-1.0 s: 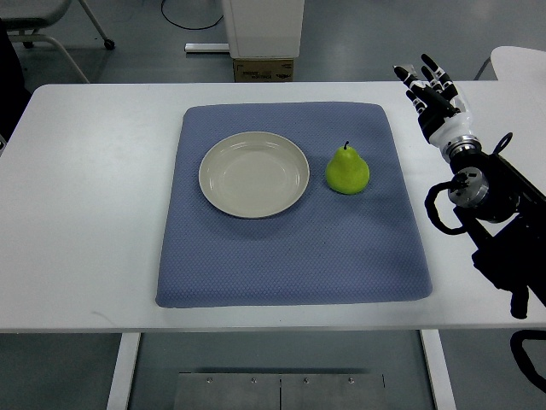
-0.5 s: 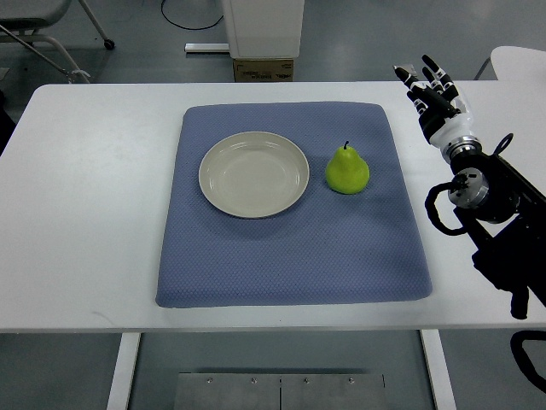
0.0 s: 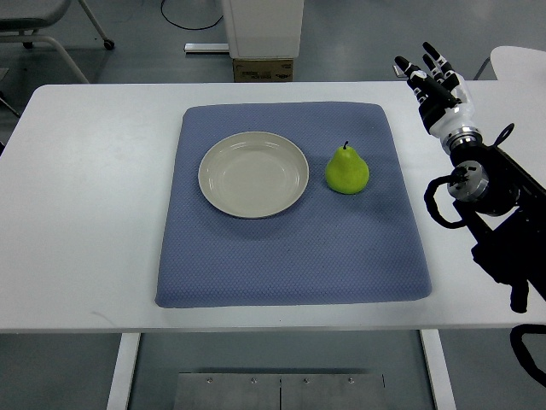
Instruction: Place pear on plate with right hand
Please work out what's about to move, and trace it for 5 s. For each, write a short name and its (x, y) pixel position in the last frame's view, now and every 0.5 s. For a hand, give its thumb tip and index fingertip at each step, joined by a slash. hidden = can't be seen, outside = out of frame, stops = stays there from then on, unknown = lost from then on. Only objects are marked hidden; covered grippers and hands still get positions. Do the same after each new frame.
green pear: (347, 172) (347, 172) (347, 172) (347, 172) (347, 172) (347, 172) (347, 172) (347, 170) (338, 159) (295, 130) (276, 129)
five-fingered robot hand: (398, 59)/(426, 44) (385, 60)/(413, 43) (387, 75)/(415, 52) (370, 107)/(392, 66) (332, 137)/(345, 81) (320, 165)/(326, 109) (327, 188)/(326, 134) (334, 191)/(331, 142) (325, 179)/(325, 135) (282, 153)/(283, 106) (263, 152)/(264, 104)

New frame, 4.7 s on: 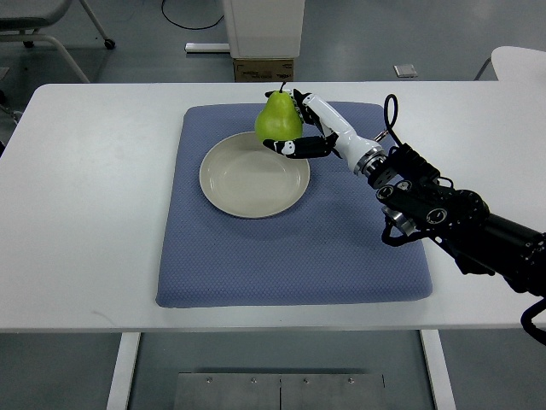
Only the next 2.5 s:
green pear: (278, 119) (275, 135) (271, 152) (269, 165) stops
five-fingered robot hand: (264, 143)/(266, 94) (262, 159)/(262, 111) (259, 174)/(258, 128) (259, 186)/(257, 138) (268, 179)/(267, 122) (304, 149)/(316, 97)

